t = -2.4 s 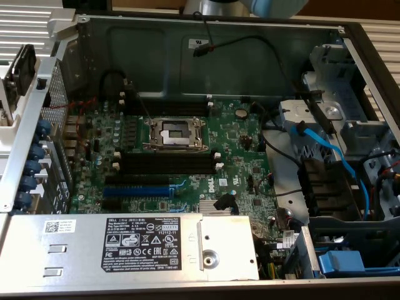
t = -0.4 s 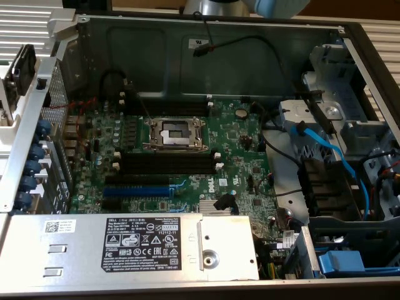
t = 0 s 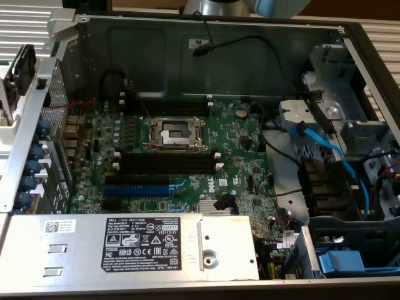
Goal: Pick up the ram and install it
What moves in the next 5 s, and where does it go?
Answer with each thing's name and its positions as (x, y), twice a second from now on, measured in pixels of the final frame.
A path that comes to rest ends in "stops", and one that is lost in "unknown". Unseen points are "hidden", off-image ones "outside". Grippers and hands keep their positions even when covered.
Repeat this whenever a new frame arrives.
green RAM stick: hidden hidden hidden hidden hidden (12, 20) (20, 14) (24, 6) hidden hidden hidden

